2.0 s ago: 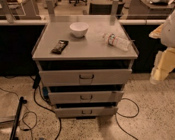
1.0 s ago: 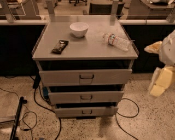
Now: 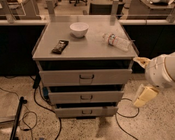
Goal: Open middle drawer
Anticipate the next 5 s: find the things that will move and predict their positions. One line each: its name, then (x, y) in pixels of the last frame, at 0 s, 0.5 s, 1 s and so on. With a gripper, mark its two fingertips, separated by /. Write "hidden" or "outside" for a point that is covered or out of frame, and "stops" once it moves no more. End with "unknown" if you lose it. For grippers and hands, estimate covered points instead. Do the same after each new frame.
robot gripper: (133, 59)/(133, 107) (132, 60)/(132, 108) (123, 66)/(123, 111) (117, 73)/(117, 114) (109, 79)/(110, 114) (108, 80)/(109, 114) (105, 83)/(106, 115) (105, 88)/(107, 117) (106, 91)/(107, 119) (105, 91)/(105, 119) (104, 91)/(104, 119)

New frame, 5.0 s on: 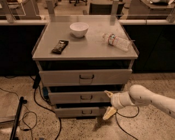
gray drawer with black handle: (86, 94) (86, 94) (86, 94) (86, 94) (86, 94) (86, 95) (86, 96) (86, 97) (86, 99) (86, 102) (86, 102)
robot gripper: (104, 91)/(104, 119) (105, 89)/(104, 115) (107, 87)/(104, 111) (107, 87)/(104, 110) (106, 88)/(103, 109) (105, 90)/(102, 103) (104, 94)/(103, 99) (104, 95)/(103, 100) (104, 98)/(104, 103) (106, 104)/(105, 108) (106, 103)/(106, 107)

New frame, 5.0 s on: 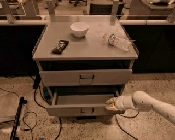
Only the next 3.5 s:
gray drawer with black handle: (86, 102) (86, 103) (86, 103) (86, 105) (86, 107) stops
robot gripper: (106, 103)/(106, 107) (108, 104)/(107, 109) (109, 105)/(109, 110) (110, 108)/(110, 113) (112, 112)/(111, 117) (112, 115)/(112, 120) (112, 115)/(112, 120) (117, 106)/(114, 129)

